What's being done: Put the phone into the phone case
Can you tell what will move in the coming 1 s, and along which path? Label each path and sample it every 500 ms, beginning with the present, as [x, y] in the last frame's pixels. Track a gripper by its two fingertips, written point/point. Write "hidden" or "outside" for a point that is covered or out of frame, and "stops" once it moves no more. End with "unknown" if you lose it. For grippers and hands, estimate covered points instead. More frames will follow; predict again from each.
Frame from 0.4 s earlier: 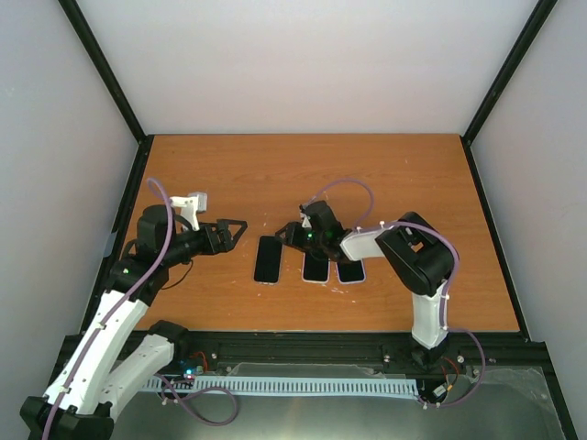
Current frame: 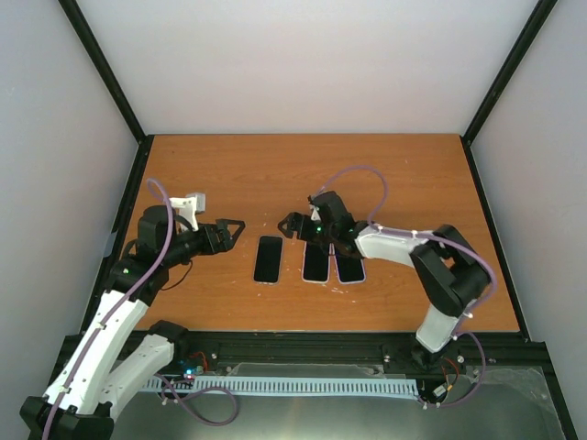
robot's left gripper: [218, 227]/[243, 224] [211, 219]/[237, 214] [202, 205]/[228, 203]
robot's right gripper: [279, 226]/[302, 233] [315, 219]/[344, 224] [340, 226]/[370, 229]

